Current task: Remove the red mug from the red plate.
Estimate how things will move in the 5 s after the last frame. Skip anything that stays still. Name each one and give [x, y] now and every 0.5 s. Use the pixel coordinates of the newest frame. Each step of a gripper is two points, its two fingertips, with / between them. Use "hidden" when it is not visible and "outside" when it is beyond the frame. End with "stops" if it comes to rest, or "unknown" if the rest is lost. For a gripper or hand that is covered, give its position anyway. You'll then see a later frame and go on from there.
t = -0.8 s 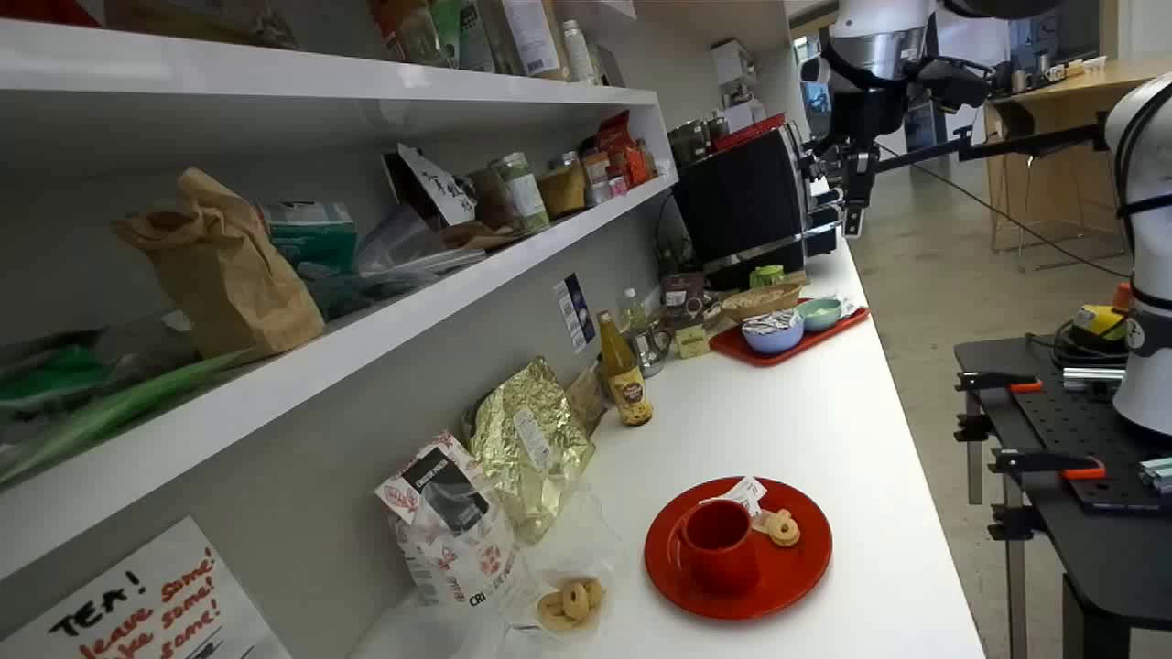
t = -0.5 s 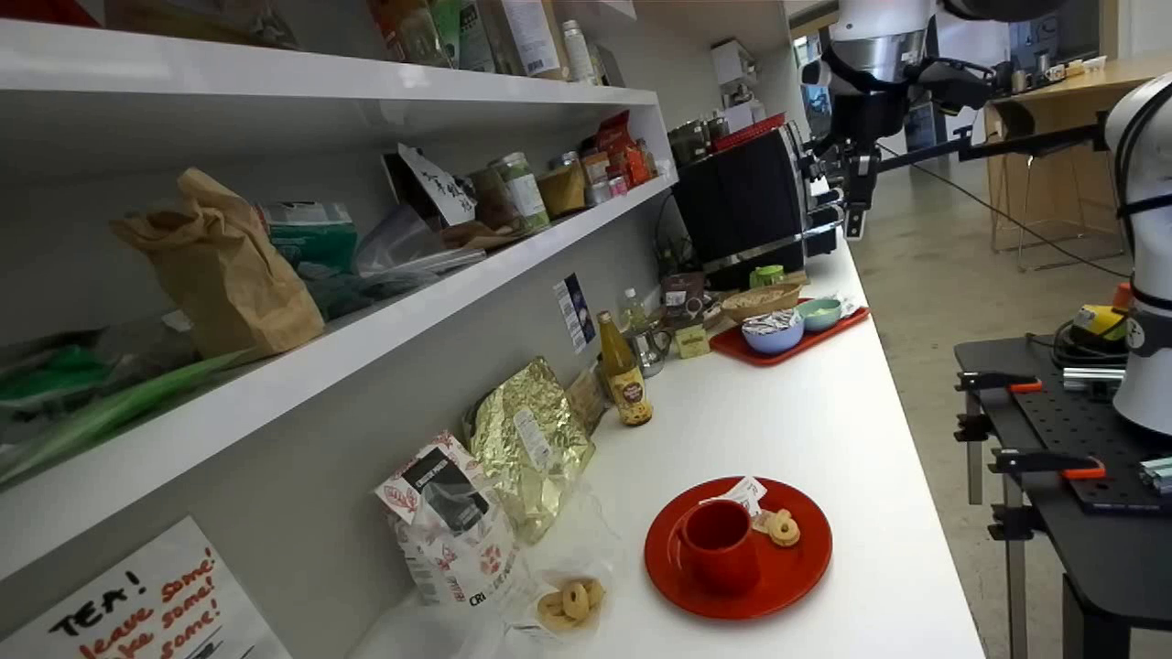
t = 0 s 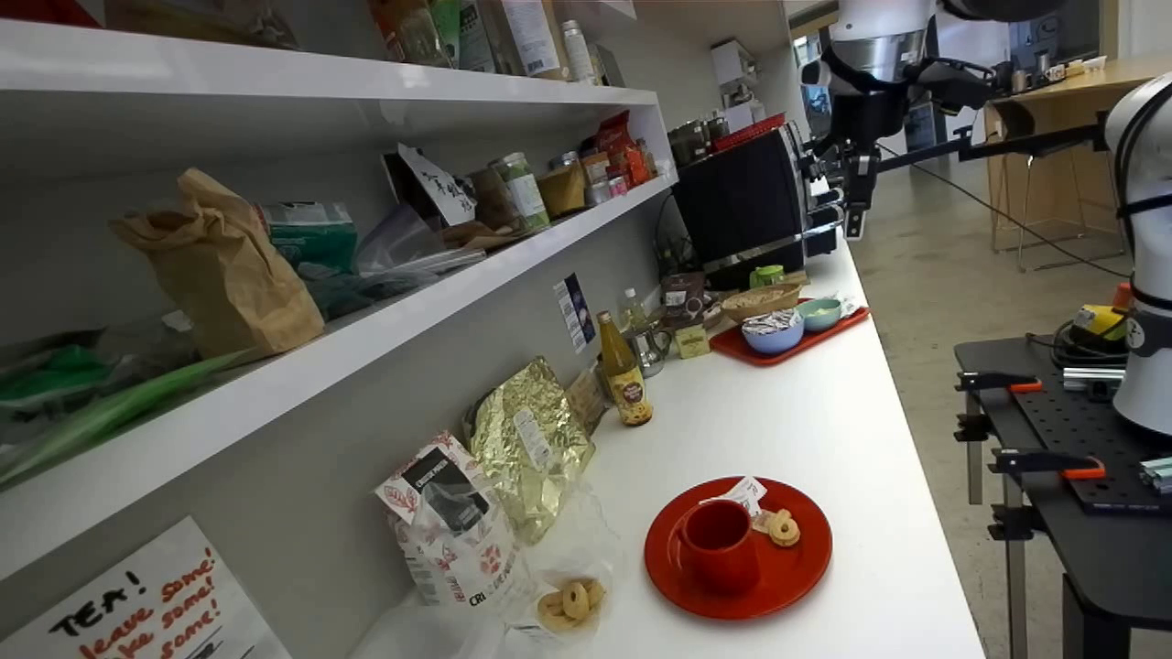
red mug: [720, 547] [720, 547] [720, 547] [720, 547] [720, 547] [720, 547] [720, 547] [720, 547] [721, 546] [725, 540] [715, 518]
gripper: [848, 213]/[848, 238] [791, 202]/[787, 221] [721, 245]/[714, 265] [681, 319]/[661, 345] [691, 407]/[667, 445] [711, 443]/[688, 485] [724, 463]/[700, 504] [736, 467]/[713, 509] [745, 476]/[724, 518] [747, 501]/[739, 521] [746, 512]/[745, 515]

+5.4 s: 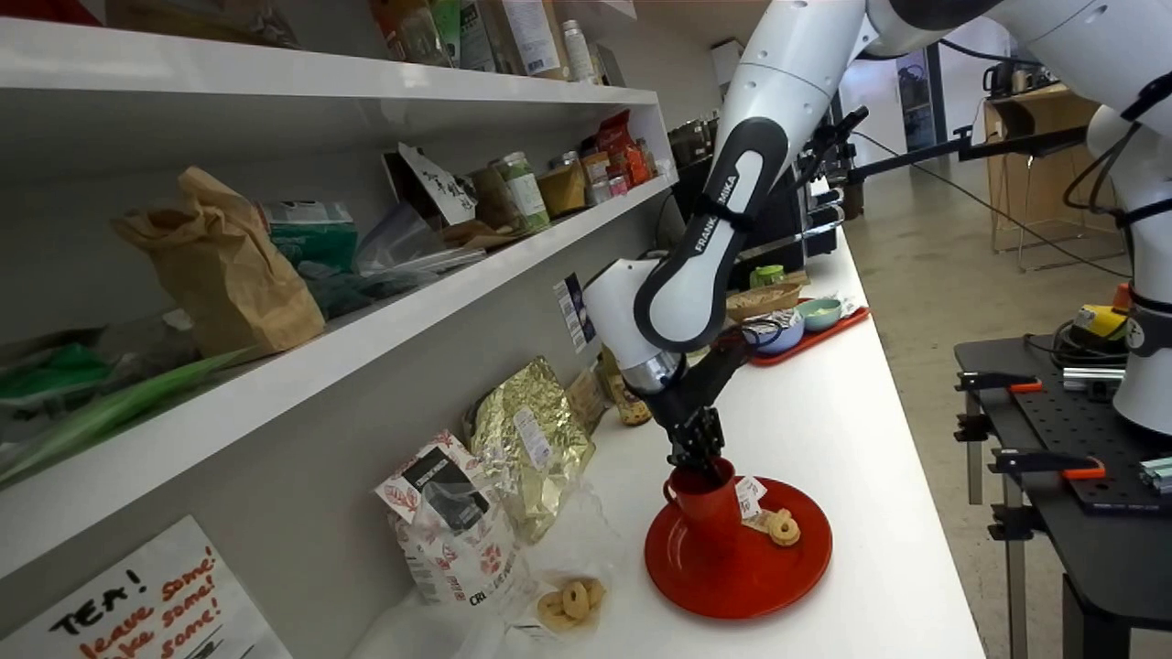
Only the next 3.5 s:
red mug: [707, 500] [703, 428] [740, 413] [751, 419] [764, 432] [772, 440] [779, 446] [786, 452]
gripper: [723, 482]/[722, 485] [718, 413]/[717, 415] [758, 401]/[756, 403] [768, 406]/[767, 408] [780, 419]/[778, 421] [789, 427]/[788, 429] [798, 434]/[796, 436] [803, 433]/[798, 441]

